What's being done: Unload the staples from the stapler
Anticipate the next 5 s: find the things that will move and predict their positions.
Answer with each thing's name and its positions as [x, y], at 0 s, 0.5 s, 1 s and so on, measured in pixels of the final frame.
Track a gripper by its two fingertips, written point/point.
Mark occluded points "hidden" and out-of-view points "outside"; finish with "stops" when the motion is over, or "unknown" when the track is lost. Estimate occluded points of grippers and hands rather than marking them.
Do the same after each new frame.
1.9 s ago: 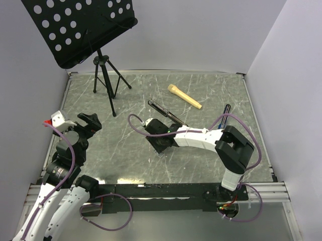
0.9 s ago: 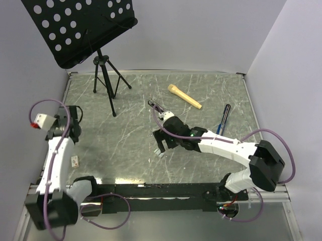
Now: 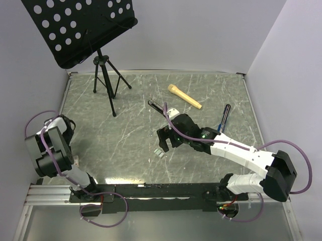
white staple box sleeve: [75, 161] [75, 161] [92, 161] [104, 160] [104, 160] [106, 159] [109, 158] [112, 156] stops
robot's left gripper: [63, 164]/[63, 164] [68, 163]/[68, 163] [82, 162]/[82, 162] [114, 136]/[114, 136] [88, 160]/[88, 160] [94, 163]/[94, 163] [99, 161]/[99, 161] [125, 138]/[125, 138] [105, 154]/[105, 154] [105, 161]/[105, 161] [107, 161]/[107, 161]

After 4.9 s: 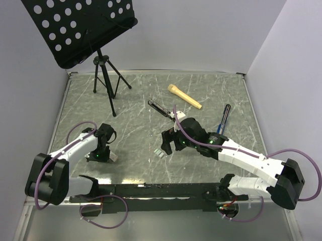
white staple box sleeve: [112, 156] [115, 153] [118, 151] [119, 150] [119, 150] [119, 150] [119, 150] [122, 151] [123, 153] stops
robot's left gripper: [107, 161]/[107, 161] [109, 159]/[109, 159] [112, 151]/[112, 151] [118, 140]/[118, 140] [126, 141]/[126, 141] [105, 141]/[105, 141] [111, 148]/[111, 148] [119, 147]/[119, 147] [125, 145]/[125, 145] [106, 137]/[111, 130] [106, 146]/[112, 138]
robot's right gripper: [162, 147]/[175, 139] [162, 146]/[176, 139] [162, 146]/[176, 139] [162, 146]/[176, 139] [162, 146]/[176, 139] [162, 147]/[175, 139] [162, 147]/[175, 139] [161, 148]/[175, 140] [160, 150]/[173, 143] [156, 156]/[167, 148] [153, 157]/[163, 148]

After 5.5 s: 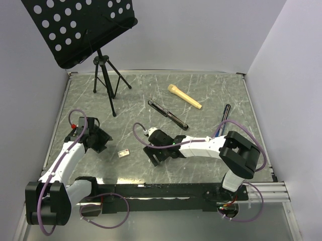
small tray of silver staples: hidden hidden hidden [155, 154] [154, 154] [153, 154] [151, 155] [148, 153] [143, 148] [139, 145] [139, 145]
robot's left gripper: [106, 147]/[111, 139] [105, 148]/[110, 141] [104, 147]/[110, 140] [101, 143]/[106, 136] [102, 143]/[108, 136] [102, 144]/[108, 137] [101, 145]/[107, 138] [101, 145]/[106, 138] [107, 153]/[111, 146] [110, 154]/[113, 149] [114, 153]/[116, 150]
robot's right gripper: [152, 162]/[163, 153] [136, 167]/[148, 160] [142, 160]/[146, 145] [156, 158]/[151, 146] [155, 157]/[150, 146] [155, 159]/[150, 149] [152, 158]/[147, 151] [149, 157]/[147, 152] [144, 152]/[142, 147] [140, 150]/[139, 143] [141, 150]/[139, 142]

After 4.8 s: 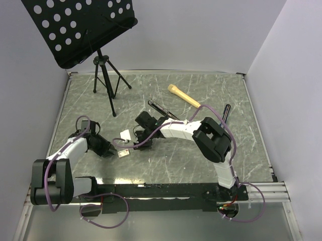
small tray of silver staples: [139, 145] [139, 145] [139, 146] [136, 150] [134, 149] [133, 149] [132, 149] stops
robot's left gripper: [113, 153]/[115, 150] [118, 152]/[120, 149] [116, 151]/[118, 148] [115, 152]/[118, 148] [116, 152]/[119, 150] [118, 151]/[120, 148] [119, 151]/[121, 148] [120, 150]/[122, 148] [119, 150]/[121, 148] [115, 153]/[116, 151] [116, 156]/[117, 154]
robot's right gripper: [141, 150]/[139, 142] [142, 149]/[140, 144] [140, 150]/[139, 146] [138, 154]/[137, 150] [135, 154]/[134, 149] [134, 153]/[133, 149] [134, 153]/[133, 149] stops

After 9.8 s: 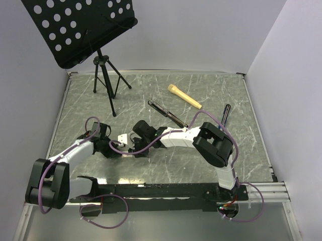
white staple box sleeve: [127, 155] [127, 155] [128, 155] [129, 155] [129, 155] [129, 155] [130, 155] [133, 155] stops
robot's left gripper: [121, 154]/[121, 154] [121, 154]/[121, 154] [122, 154]/[123, 153] [121, 154]/[122, 153] [121, 155]/[121, 155] [122, 157]/[122, 156] [123, 157]/[123, 156] [127, 157]/[127, 157] [129, 157]/[130, 157] [119, 140]/[124, 135] [106, 133]/[117, 127]
robot's right gripper: [135, 157]/[135, 152] [135, 157]/[135, 152] [135, 158]/[134, 153] [136, 158]/[136, 151] [138, 150]/[139, 148] [147, 149]/[148, 149] [145, 152]/[146, 152] [141, 154]/[142, 154] [143, 147]/[148, 145] [140, 148]/[150, 143] [131, 151]/[145, 144]

